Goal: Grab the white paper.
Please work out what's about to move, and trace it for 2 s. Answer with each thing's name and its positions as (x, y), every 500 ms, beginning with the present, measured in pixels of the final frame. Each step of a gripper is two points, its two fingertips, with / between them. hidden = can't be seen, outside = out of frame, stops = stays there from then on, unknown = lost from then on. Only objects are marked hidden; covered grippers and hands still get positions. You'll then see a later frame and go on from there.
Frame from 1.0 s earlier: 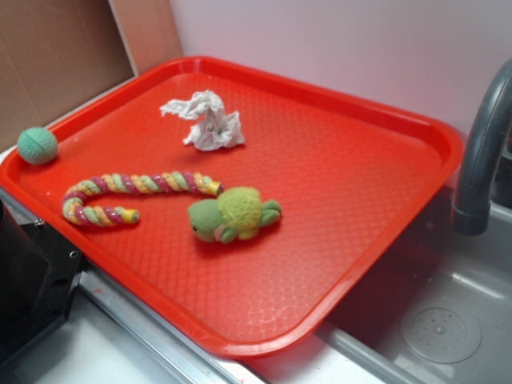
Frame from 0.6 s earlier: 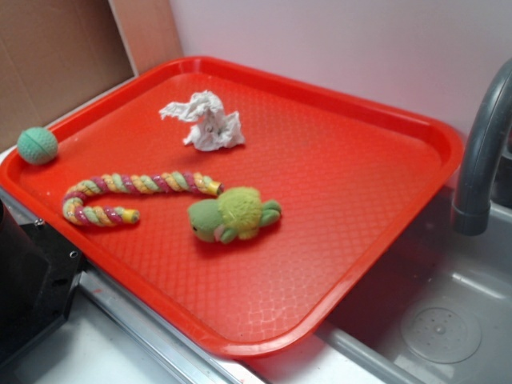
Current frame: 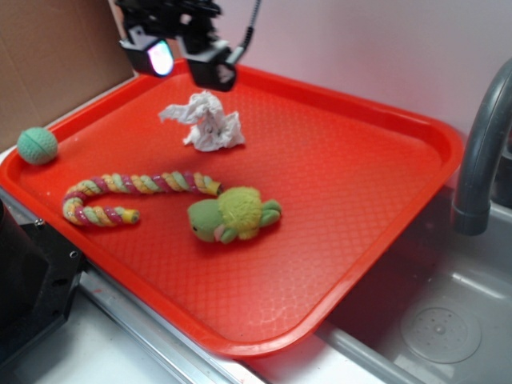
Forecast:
crumpled white paper: (208, 122) (207, 123) (203, 129) (107, 58) (88, 34)
black robot gripper: (156, 74)/(210, 87) (174, 112)/(234, 115) (182, 131)/(226, 143) (99, 61)/(128, 69) (80, 24)/(98, 33)

